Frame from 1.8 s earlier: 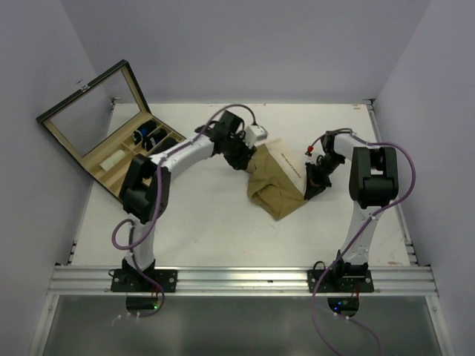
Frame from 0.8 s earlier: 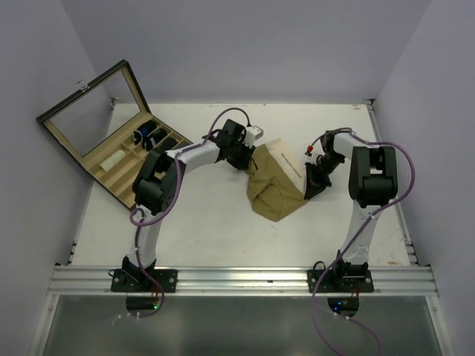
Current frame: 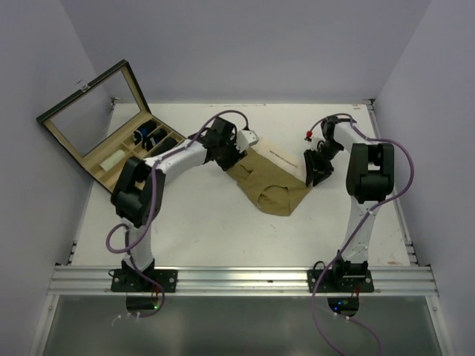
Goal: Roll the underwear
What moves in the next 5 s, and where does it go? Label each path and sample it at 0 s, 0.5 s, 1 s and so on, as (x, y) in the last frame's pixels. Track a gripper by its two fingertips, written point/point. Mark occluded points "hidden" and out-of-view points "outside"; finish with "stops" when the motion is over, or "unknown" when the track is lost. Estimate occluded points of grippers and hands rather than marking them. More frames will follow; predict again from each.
olive underwear with cream waistband: (273, 177) (274, 177) (274, 177) (274, 177) (274, 177) (273, 177) (271, 178) (270, 181) (267, 185) stops
robot's left gripper: (227, 157)/(232, 166) (230, 187)/(229, 193) (243, 188)/(241, 191) (243, 191)/(243, 192) (242, 195)/(242, 195) (241, 194)/(238, 200) (247, 187)/(245, 189) (239, 197)/(239, 197) (245, 211)/(238, 220) (234, 148)/(238, 156) (227, 156)/(233, 162)
robot's right gripper: (307, 185)/(314, 185) (308, 173)/(310, 173) (282, 165)/(282, 165) (277, 169)/(277, 169) (275, 170)/(275, 170) (275, 170)/(275, 170) (273, 170)/(273, 170) (273, 170)/(273, 170) (268, 172)/(268, 172) (285, 149)/(288, 148) (305, 178)/(309, 178)

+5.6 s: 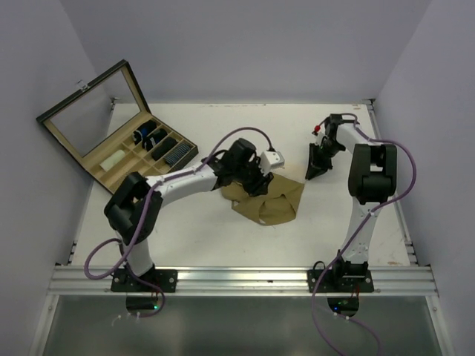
robot's left gripper: (263, 184)/(267, 192) (289, 200)/(293, 205) (306, 207)/(311, 214) (278, 188)/(284, 200) (226, 180)/(233, 187) (233, 188)/(238, 194) (228, 191)/(233, 195) (228, 190)/(236, 197) (232, 183)/(236, 194) (238, 203)/(243, 216) (237, 207)/(245, 218)
robot's right gripper: (307, 178)/(309, 179) (305, 179)/(305, 179) (302, 177)/(307, 181) (311, 177)/(319, 181) (305, 193)/(311, 196) (309, 196)/(309, 196) (311, 197)/(311, 197) (312, 196)/(315, 196) (296, 168)/(296, 168) (267, 162)/(267, 162) (256, 166)/(256, 166)

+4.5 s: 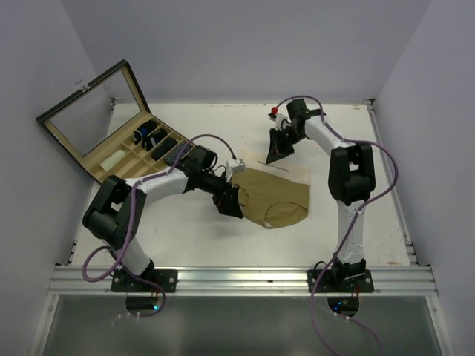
robot's left gripper: (238, 203)/(243, 216) (237, 207)/(245, 218) (239, 204)/(246, 216) (241, 200)/(249, 212) (243, 199)/(250, 211) (244, 200)/(250, 213) (241, 203)/(248, 216) (239, 205)/(246, 218) (239, 215)/(245, 229) (232, 175)/(243, 195) (230, 153)/(241, 162)
robot's right gripper: (267, 162)/(267, 162) (256, 166)/(256, 166) (254, 170)/(255, 170) (254, 170)/(254, 170) (254, 169)/(254, 169) (254, 169)/(254, 169) (254, 169)/(254, 169) (254, 169)/(254, 169) (254, 169)/(254, 169) (251, 152)/(261, 150) (285, 158)/(294, 158)

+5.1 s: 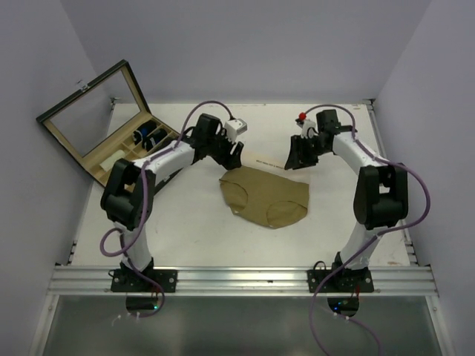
robot's left gripper: (231, 156)/(240, 165) (232, 166)/(240, 172) (241, 150)/(251, 159) (234, 185)/(241, 194) (237, 179)/(245, 187) (230, 159)/(239, 172) (230, 181)/(237, 189) (250, 134)/(257, 143) (255, 143)/(262, 148) (260, 143)/(266, 147) (266, 147)/(269, 149)
robot's right gripper: (285, 168)/(292, 168) (286, 188)/(288, 189) (277, 181)/(282, 182) (290, 187)/(292, 187) (282, 207)/(285, 208) (271, 172)/(274, 172) (274, 181)/(277, 181) (293, 145)/(299, 144) (293, 156)/(299, 156) (297, 157)/(303, 156) (299, 161)/(303, 161)

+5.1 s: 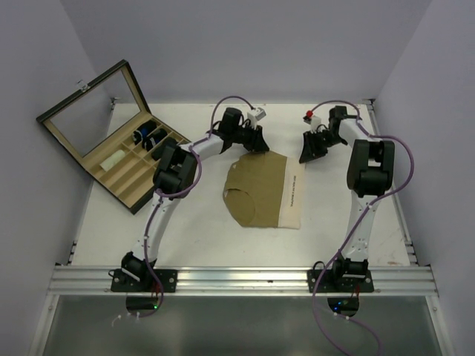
olive underwear with cream waistband: (266, 190) (266, 188) (266, 180) (263, 187) (266, 196) (269, 202) (272, 209) (275, 213) (275, 213) (274, 212) (271, 202)
robot's left gripper: (267, 147)/(269, 149) (268, 145)/(268, 145) (263, 138)/(263, 138) (259, 151)/(259, 151) (256, 186)/(256, 186) (256, 202)/(256, 202) (259, 208)/(259, 208) (262, 227)/(262, 233) (259, 191)/(261, 198) (247, 193)/(249, 195) (243, 162)/(249, 170)
robot's right gripper: (300, 162)/(302, 162) (300, 161)/(300, 161) (301, 148)/(301, 148) (296, 170)/(296, 170) (295, 187)/(295, 187) (296, 196)/(296, 196) (300, 199)/(300, 199) (305, 210)/(306, 206) (303, 203)/(303, 202) (299, 211)/(299, 211) (292, 176)/(294, 176)

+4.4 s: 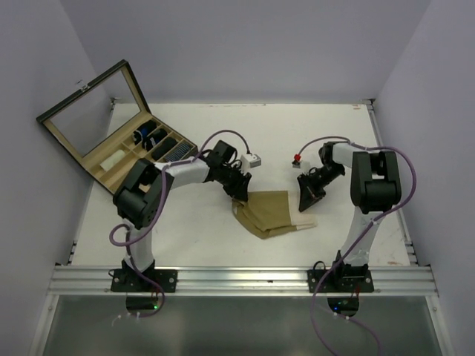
olive underwear with cream waistband: (275, 213) (272, 204) (269, 194) (268, 191) (268, 191) (268, 191) (267, 192) (266, 192) (266, 192) (265, 192) (262, 191)
robot's left gripper: (245, 197)/(247, 199) (247, 163)/(252, 170) (227, 148)/(234, 155) (228, 159)/(233, 157) (225, 163)/(231, 161) (228, 167)/(235, 166) (233, 175)/(241, 173) (233, 175)/(241, 172) (233, 174)/(241, 171) (231, 176)/(240, 173) (228, 165)/(238, 168)
robot's right gripper: (300, 210)/(300, 210) (293, 183)/(294, 183) (252, 151)/(257, 150) (242, 162)/(249, 161) (237, 164)/(243, 163) (239, 166)/(239, 166) (237, 167)/(237, 167) (236, 169)/(236, 169) (234, 170)/(234, 170) (234, 176)/(235, 176) (224, 172)/(230, 173)

